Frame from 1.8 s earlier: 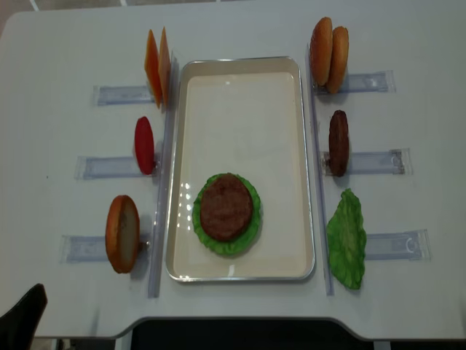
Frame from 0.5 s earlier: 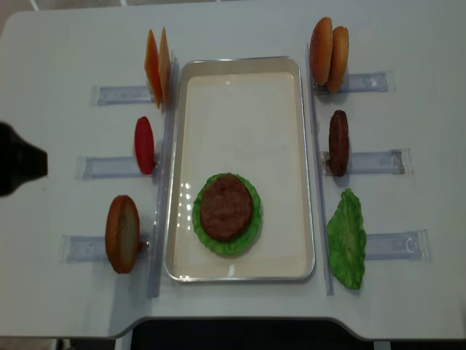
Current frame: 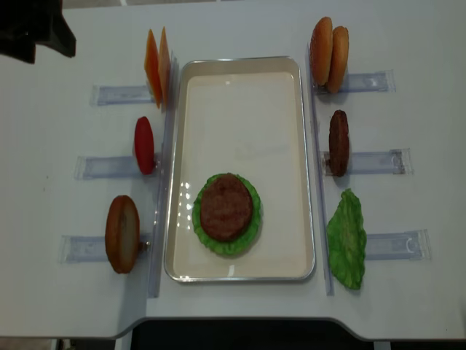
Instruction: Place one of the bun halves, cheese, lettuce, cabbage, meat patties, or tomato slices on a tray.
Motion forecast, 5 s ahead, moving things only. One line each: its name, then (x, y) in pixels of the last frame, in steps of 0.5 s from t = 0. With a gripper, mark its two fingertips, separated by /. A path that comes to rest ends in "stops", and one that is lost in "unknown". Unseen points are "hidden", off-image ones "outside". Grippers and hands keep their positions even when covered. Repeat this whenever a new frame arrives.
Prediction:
orange cheese slice: (165, 68) (165, 68) (165, 68) (165, 68) (165, 68) (165, 68) (165, 68) (164, 68) (164, 67) (164, 66) (168, 36)
black robot gripper: (33, 63)/(74, 56) (45, 8)/(81, 4) (81, 16)/(115, 13) (109, 30)/(143, 28) (137, 44)/(171, 44) (151, 52)/(183, 52) (156, 61)/(183, 61) (158, 62)/(178, 63) (159, 62)/(172, 64) (160, 61)/(165, 63) (163, 29)/(168, 31)

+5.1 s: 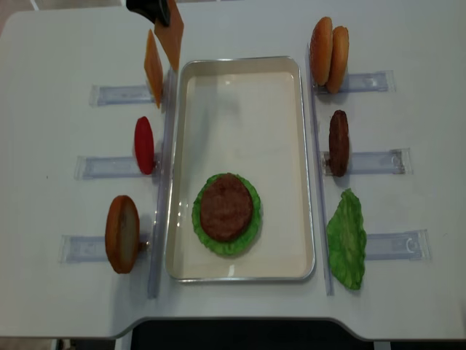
orange cheese slice: (169, 31) (194, 104) (212, 138) (229, 172) (242, 196) (235, 188) (233, 191) (230, 194) (226, 200) (225, 202) (223, 205)
black robot gripper: (163, 24)/(168, 26) (186, 102)/(192, 101) (204, 138)/(209, 135) (221, 174)/(226, 170) (234, 200)/(239, 195) (227, 192)/(231, 188) (224, 194)/(228, 190) (221, 197)/(225, 193) (215, 204)/(219, 200) (209, 205)/(217, 200) (192, 209)/(217, 199)

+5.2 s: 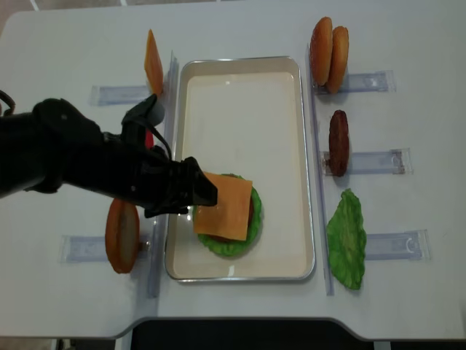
black robot gripper: (187, 211)/(216, 198) (137, 190)/(174, 192) (106, 170)/(146, 178) (52, 159)/(93, 162) (15, 189)/(49, 183) (7, 282)/(20, 261) (10, 310)/(14, 287) (20, 303)/(19, 284) (29, 298)/(24, 281) stops

